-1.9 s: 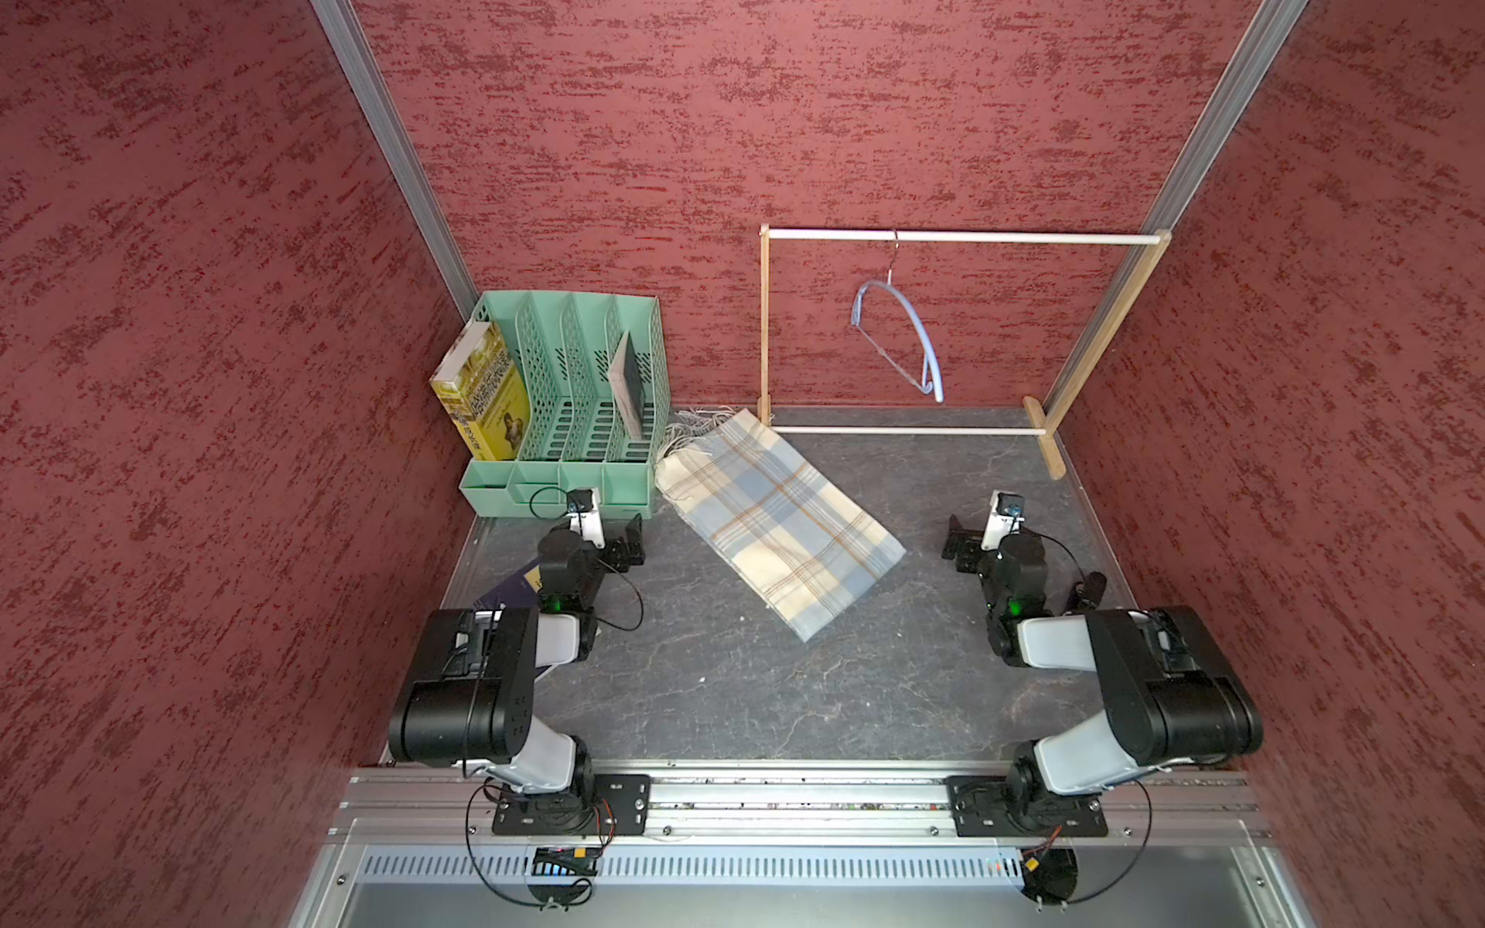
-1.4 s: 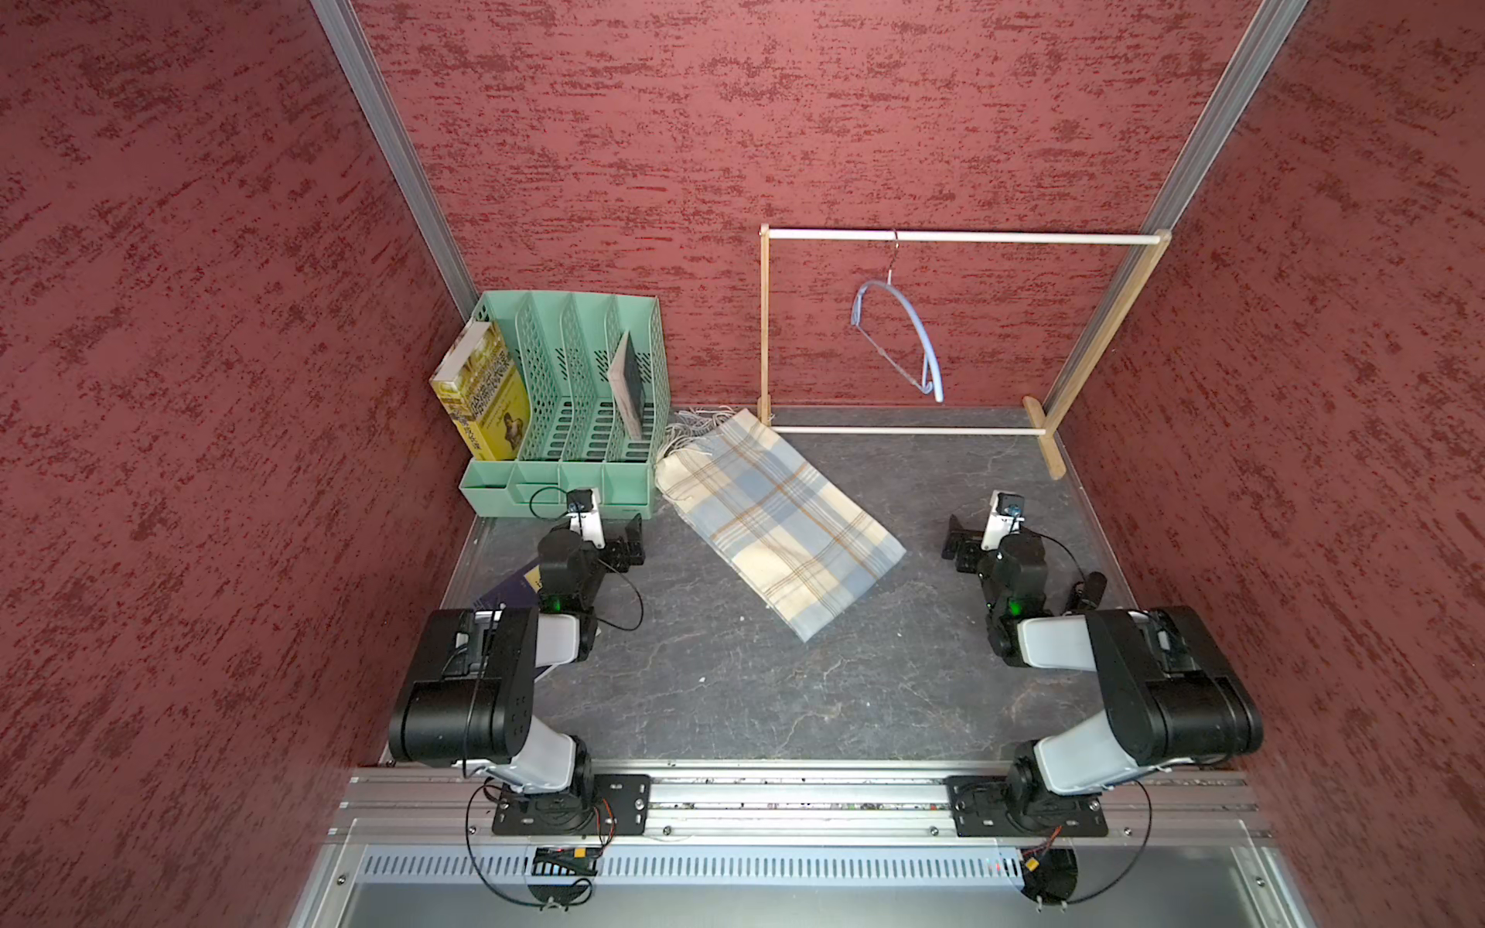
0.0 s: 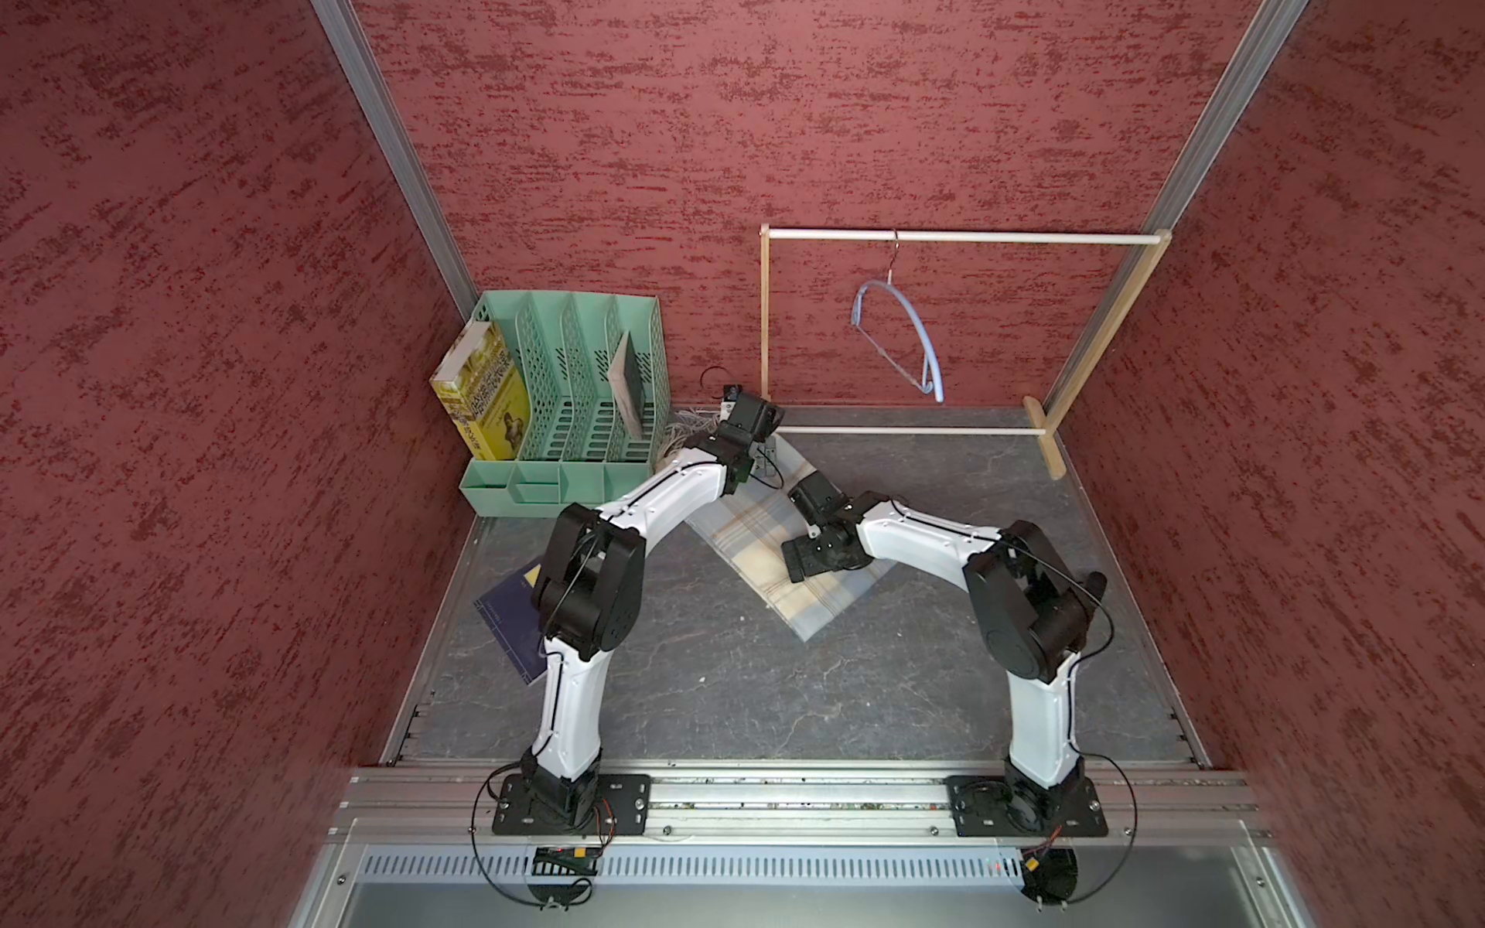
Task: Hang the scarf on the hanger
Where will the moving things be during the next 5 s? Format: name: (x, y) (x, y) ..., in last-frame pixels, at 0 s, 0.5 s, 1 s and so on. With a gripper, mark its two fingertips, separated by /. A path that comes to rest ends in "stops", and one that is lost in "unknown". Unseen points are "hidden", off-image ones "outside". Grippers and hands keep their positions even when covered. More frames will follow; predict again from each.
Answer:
plaid scarf: (777, 522) (777, 522) (777, 537) (784, 568) (783, 603) (781, 621) (780, 626) stops
robot's left gripper: (707, 453)/(758, 452) (725, 452)/(774, 447) (724, 488)/(770, 483) (723, 532)/(772, 529) (719, 581)/(771, 574) (686, 564)/(739, 556) (667, 589)/(717, 584) (670, 603)/(720, 595) (656, 603)/(705, 597) (663, 467)/(720, 456) (733, 432)/(780, 430)
robot's right gripper: (795, 566)/(842, 551) (798, 565)/(845, 548) (797, 593)/(845, 575) (810, 616)/(860, 601) (852, 657)/(906, 645) (863, 626)/(920, 618) (860, 620)/(915, 613) (862, 624)/(917, 627) (870, 632)/(926, 638) (883, 507)/(945, 510) (928, 510)/(985, 519)

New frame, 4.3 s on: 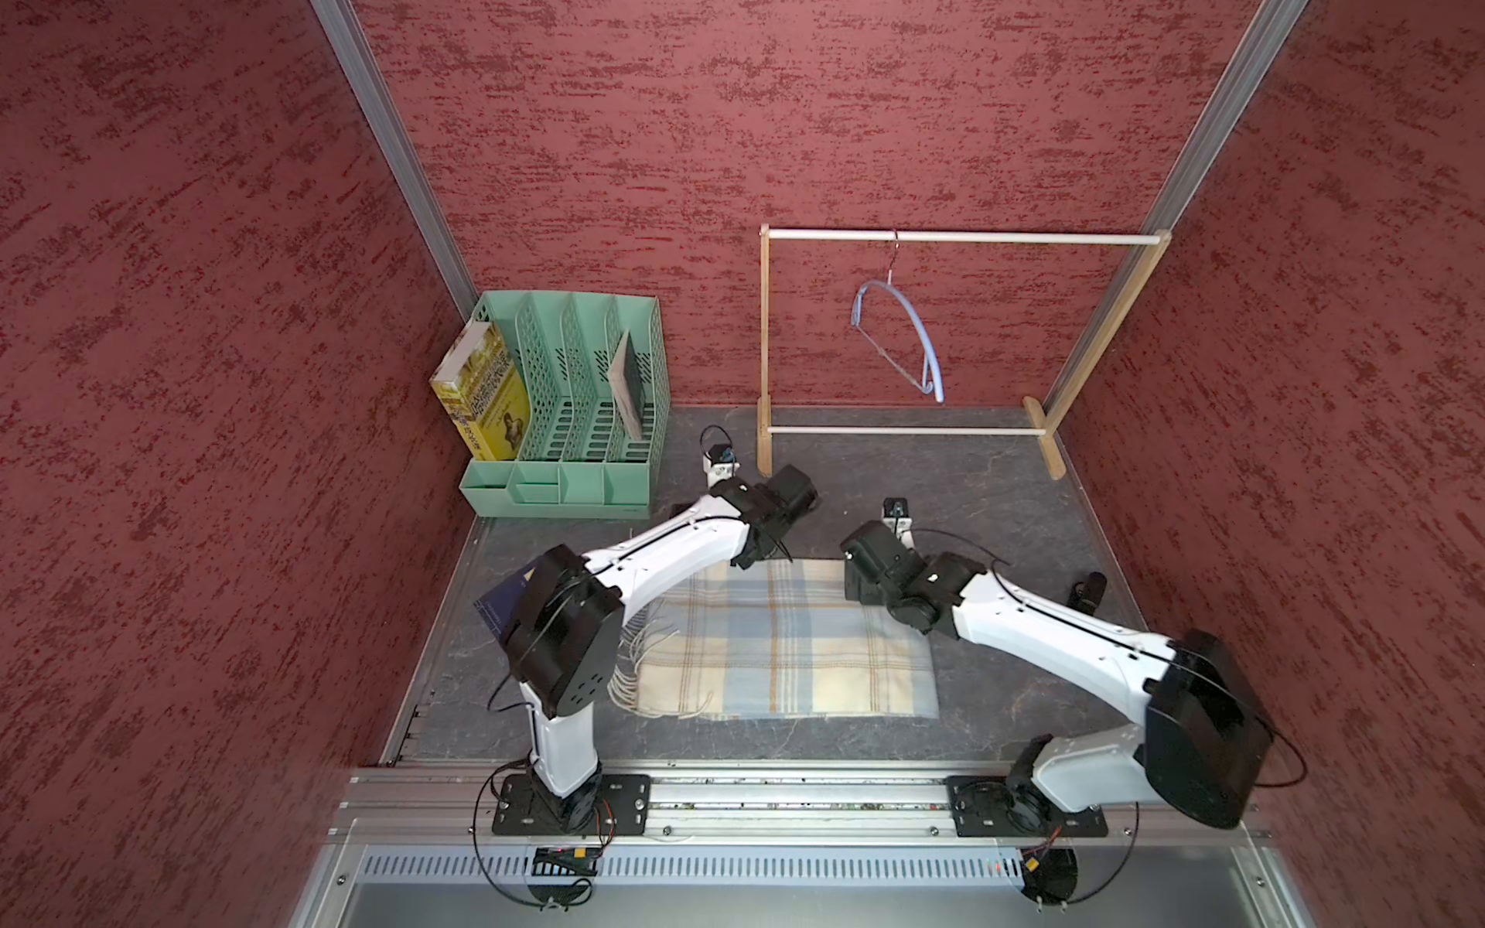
light blue hanger: (898, 332) (898, 332) (898, 328) (907, 322) (917, 316) (890, 316) (862, 317) stops
wooden clothes rack: (940, 341) (940, 341) (940, 339) (938, 338) (934, 337) (916, 340) (897, 343) (884, 346) stops
robot's left gripper: (672, 518)/(726, 513) (715, 424)/(764, 421) (745, 404)/(791, 397) (761, 396)/(770, 394) (754, 403)/(761, 402) (720, 417)/(726, 416) (685, 432)/(732, 429) (692, 444)/(740, 446) (706, 439)/(756, 443) (724, 455)/(774, 461) (722, 456)/(773, 462)
robot's right gripper: (859, 568)/(918, 566) (929, 501)/(989, 509) (914, 514)/(966, 522) (909, 513)/(951, 518) (904, 515)/(945, 520) (904, 519)/(945, 525) (918, 503)/(969, 511) (983, 487)/(1033, 505) (1007, 464)/(1047, 481) (998, 475)/(1030, 489) (1000, 461)/(1030, 475)

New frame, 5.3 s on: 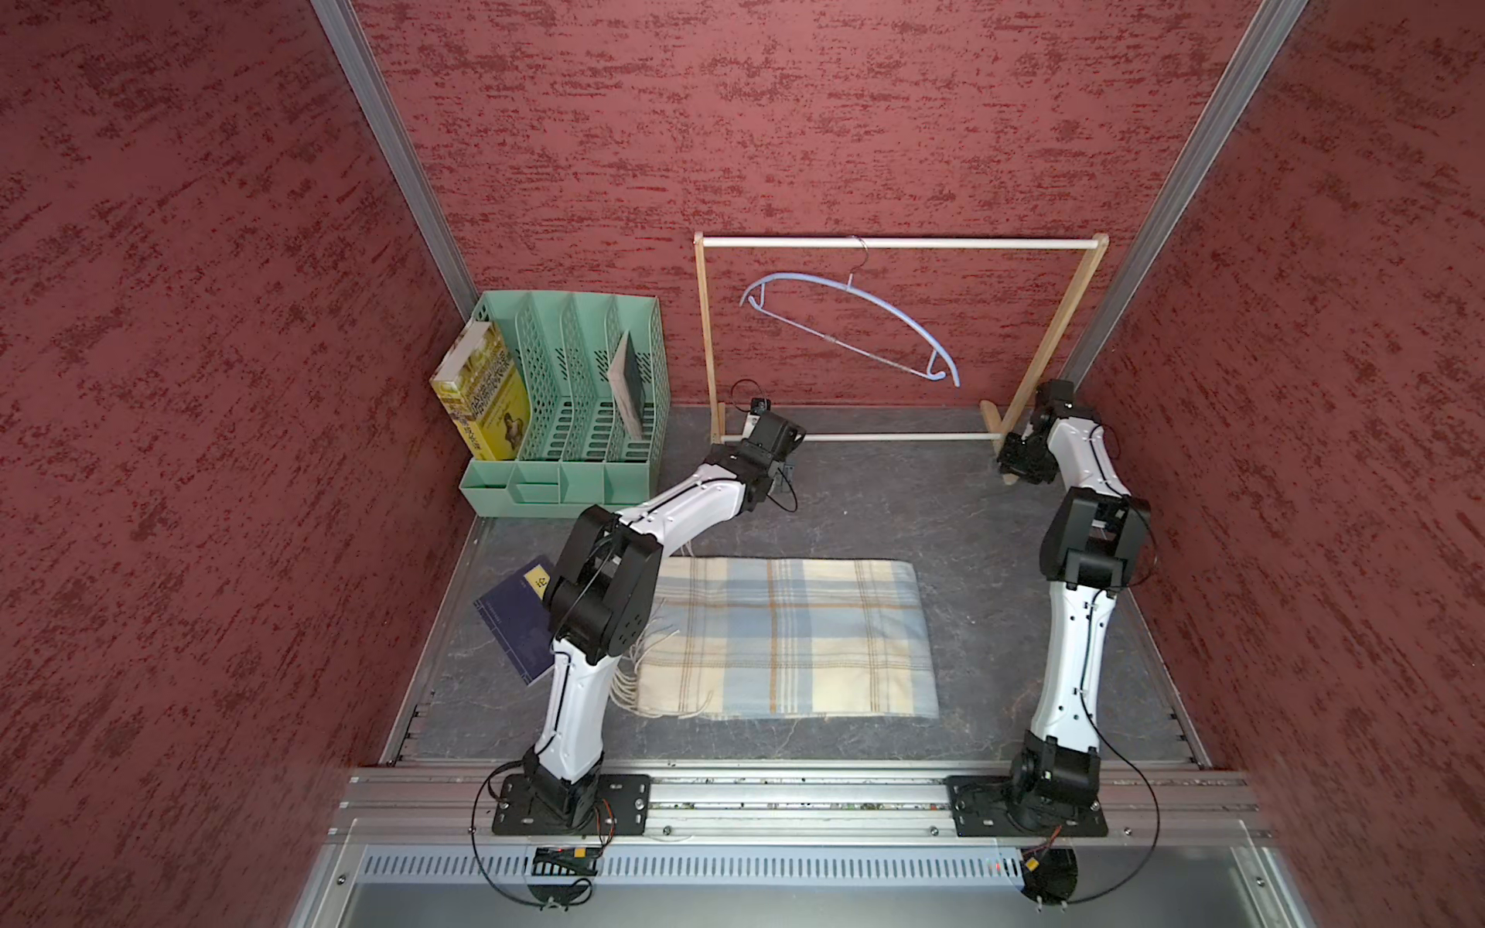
light blue hanger: (854, 320) (849, 320) (819, 342) (827, 338) (821, 335) (803, 327) (817, 336) (812, 339) (801, 339) (812, 318) (819, 386)
wooden clothes rack: (882, 343) (879, 350) (866, 364) stops
robot's left gripper: (725, 458)/(776, 464) (729, 473)/(780, 481) (725, 479)/(776, 488) (735, 475)/(788, 487) (728, 484)/(786, 494) (729, 497)/(788, 505) (731, 496)/(788, 504) (734, 496)/(791, 505) (739, 492)/(797, 501) (736, 489)/(794, 499) (751, 470)/(815, 483)
robot's right gripper: (1008, 470)/(1021, 475) (998, 490)/(1013, 496) (973, 527)/(992, 535) (953, 513)/(1006, 527) (906, 446)/(966, 437) (851, 419)/(898, 394) (851, 399)/(895, 373) (867, 404)/(894, 389) (876, 399)/(880, 396) (883, 384)/(888, 382) (889, 446)/(894, 444)

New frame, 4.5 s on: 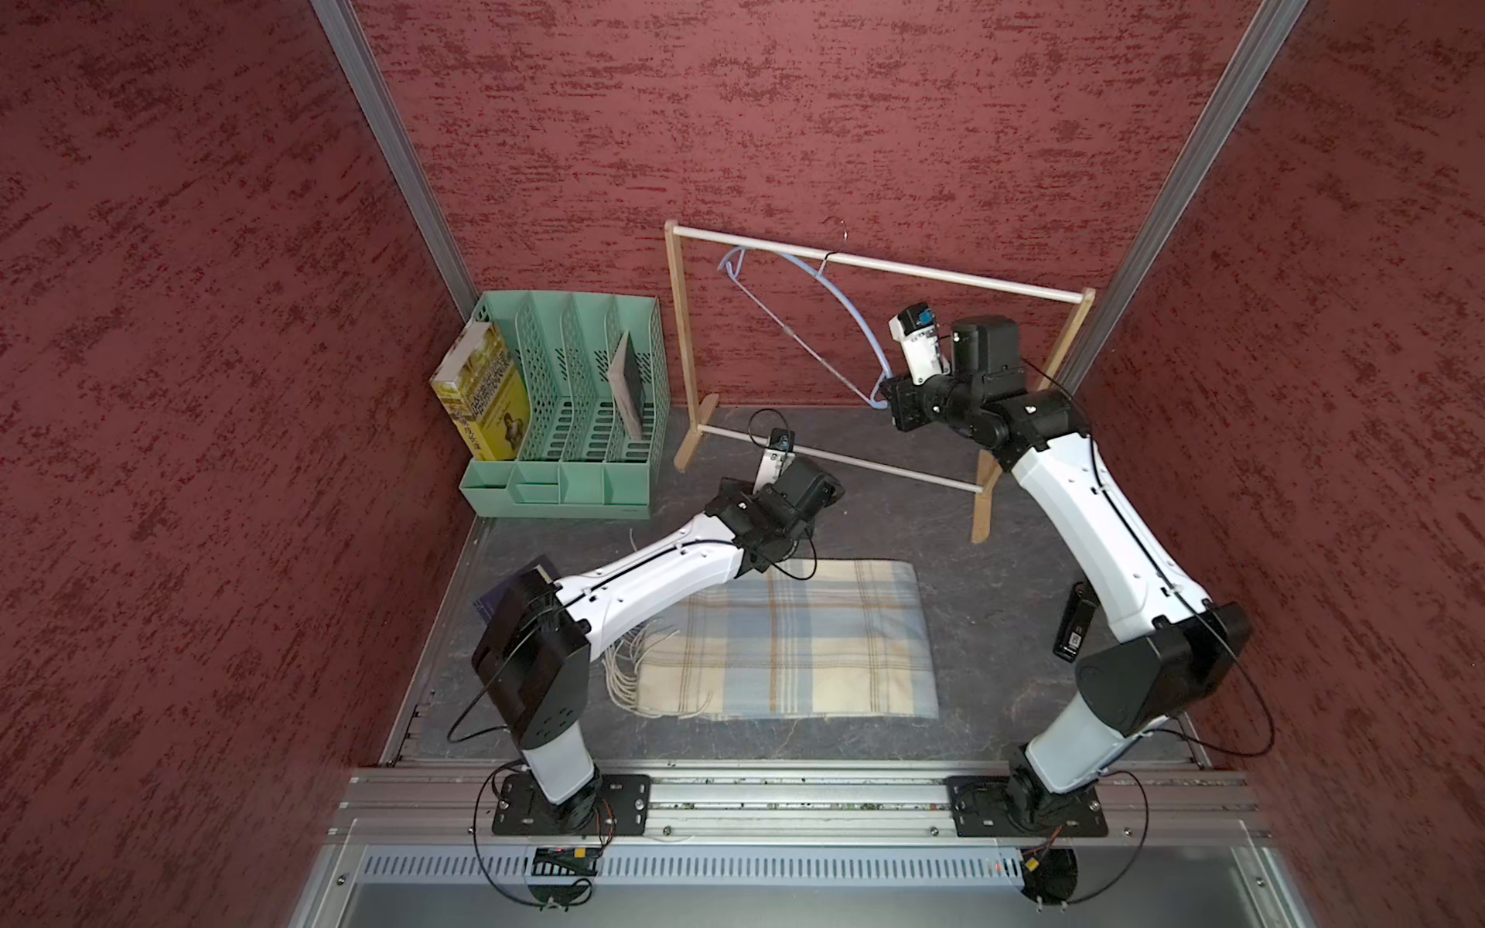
light blue hanger: (812, 318) (819, 386) (796, 420) (770, 415) (762, 412) (759, 420) (756, 427) stops
robot's left gripper: (736, 489)/(794, 499) (750, 470)/(815, 483) (762, 409)/(834, 412) (776, 429)/(843, 424) (747, 455)/(813, 443) (748, 436)/(805, 417) (721, 424)/(769, 400) (734, 414)/(763, 400) (725, 404)/(753, 390) (732, 395)/(748, 388) (742, 388)/(748, 385)
robot's right gripper: (883, 384)/(888, 382) (889, 446)/(894, 444) (854, 506)/(859, 504) (824, 498)/(829, 496) (809, 479)/(814, 477) (813, 490)/(818, 488) stops

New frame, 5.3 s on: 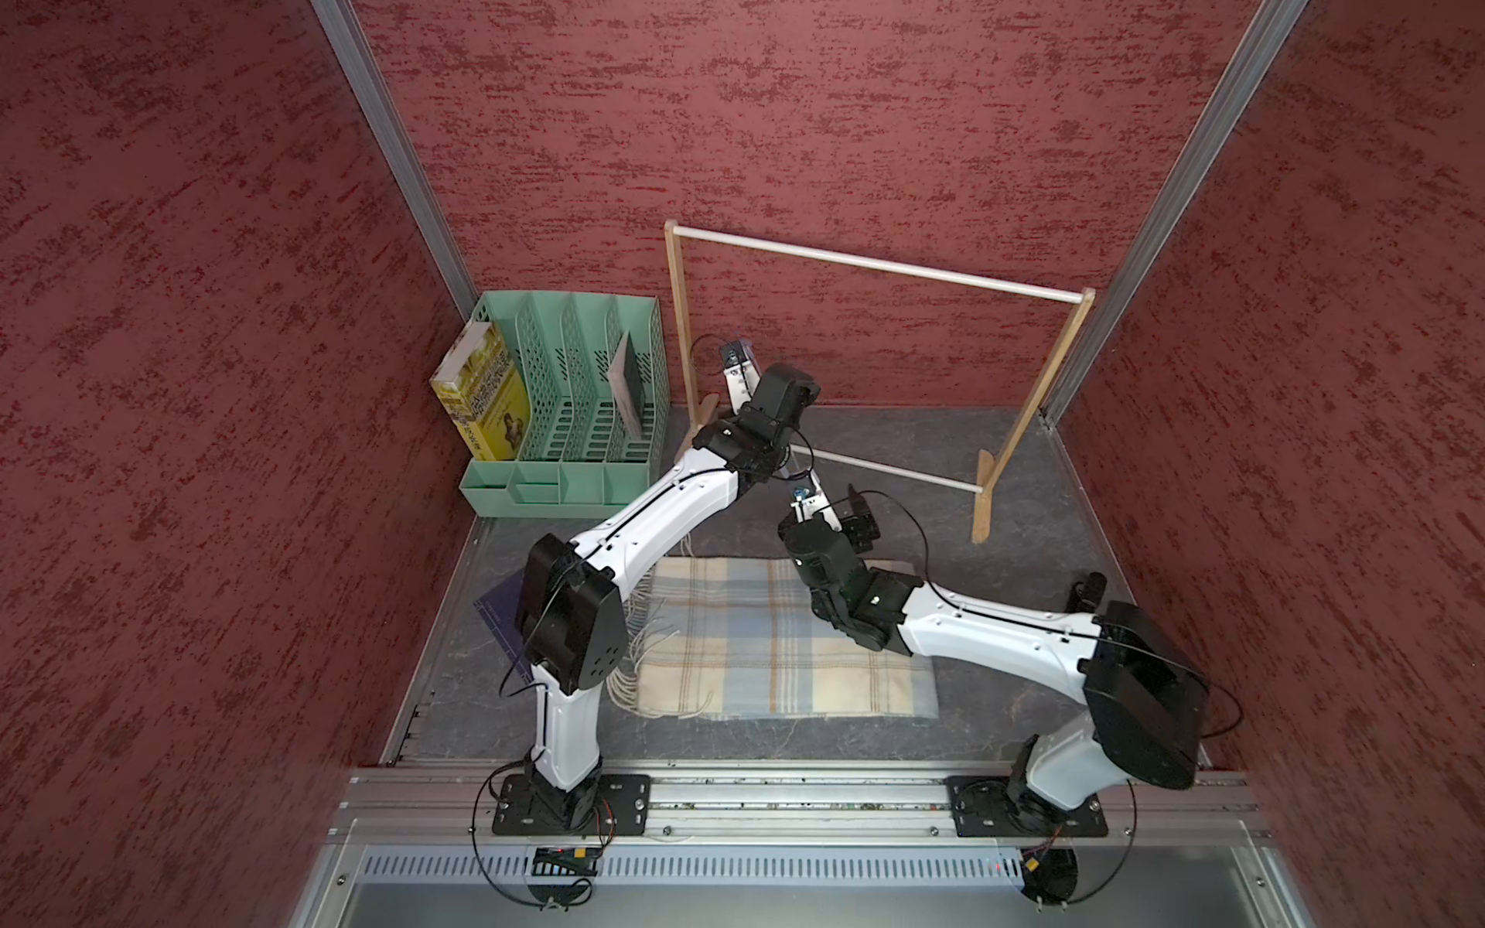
plaid scarf: (780, 638) (780, 638) (780, 638) (780, 638) (780, 638) (780, 638) (780, 638) (750, 638) (716, 640) stops
light blue hanger: (773, 436) (798, 510) (787, 636) (794, 656) (795, 647) (796, 643) (796, 643) (788, 644) (777, 641) stops
robot's left gripper: (750, 399)/(756, 397) (743, 432)/(750, 431) (785, 570)/(792, 571) (776, 607)/(783, 606) (776, 594)/(783, 593) (778, 592)/(784, 592) (776, 594)/(783, 593) (764, 598)/(770, 598) stops
robot's right gripper: (804, 504)/(852, 488) (868, 600)/(929, 584) (884, 606)/(942, 600) (887, 633)/(940, 634) (887, 632)/(940, 634) (898, 641)/(945, 647) (897, 648)/(918, 652) (844, 634)/(845, 634) (737, 633)/(737, 633) (736, 640)/(746, 634) (763, 647)/(780, 636)

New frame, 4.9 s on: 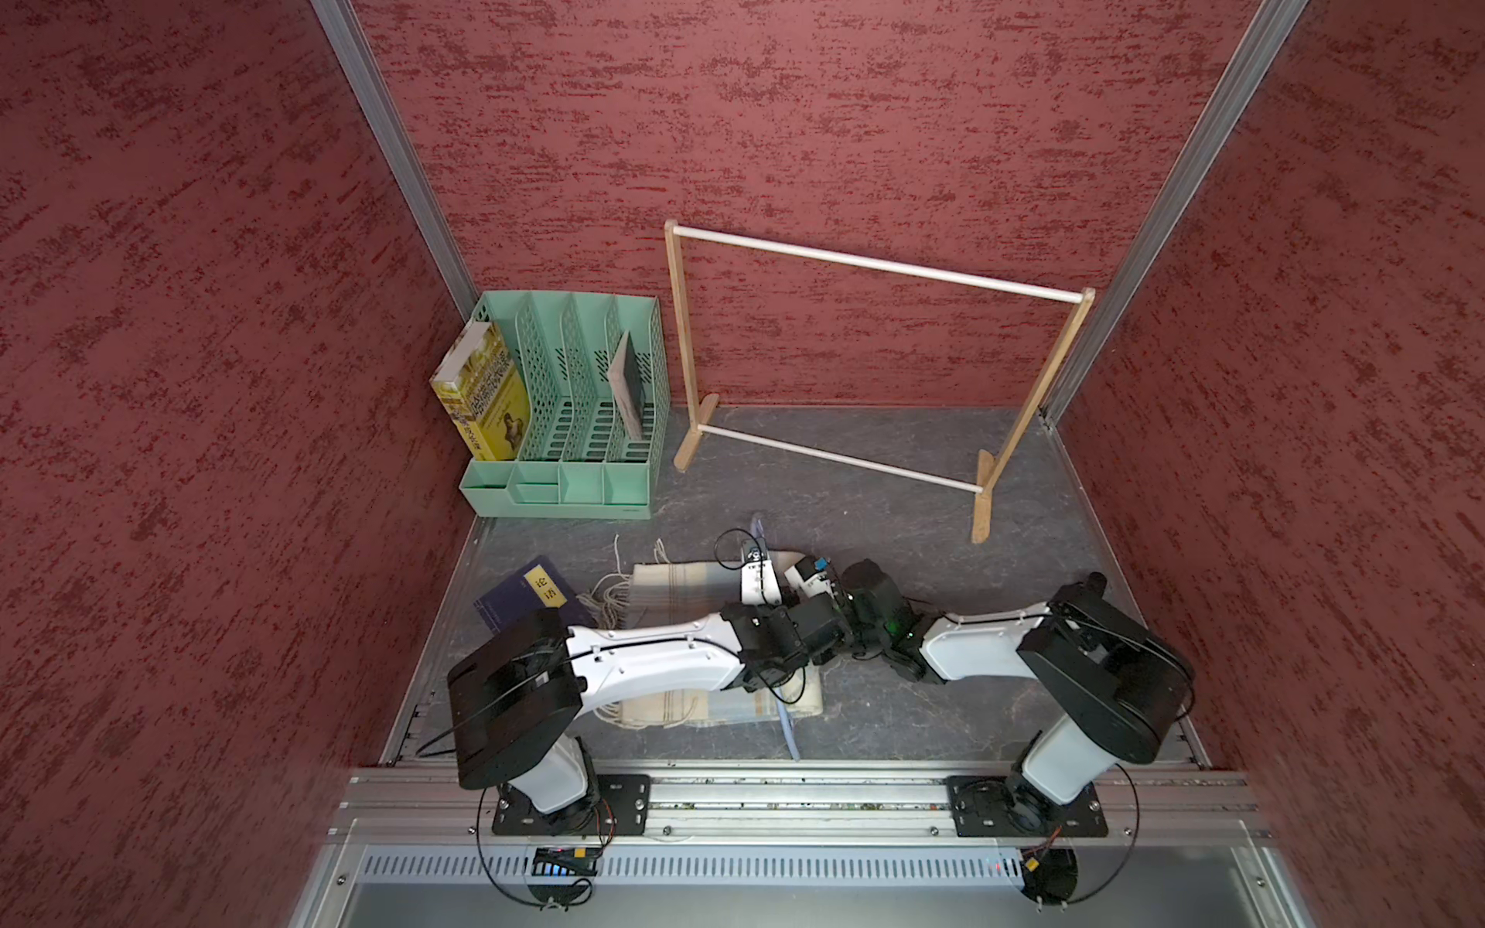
plaid scarf: (717, 640) (717, 640) (718, 640) (721, 639) (733, 631) (769, 606) (782, 599) stops
light blue hanger: (777, 638) (777, 638) (780, 638) (787, 640) (800, 633) (832, 611) (847, 603) stops
robot's left gripper: (755, 589)/(762, 588) (757, 590)/(763, 589) (760, 589)/(766, 588) (779, 585)/(785, 585) (791, 581)/(797, 581) (823, 553)/(829, 552) (836, 550)/(842, 550) (838, 550)/(844, 550) (839, 550)/(845, 550) (835, 551)/(850, 552) (773, 530)/(839, 534)
robot's right gripper: (759, 646)/(775, 636) (771, 648)/(788, 637) (812, 642)/(822, 634) (795, 667)/(796, 666) (822, 652)/(839, 642) (860, 681)/(891, 670) (841, 690)/(874, 677) (836, 684)/(860, 676) (842, 677)/(858, 673) stops

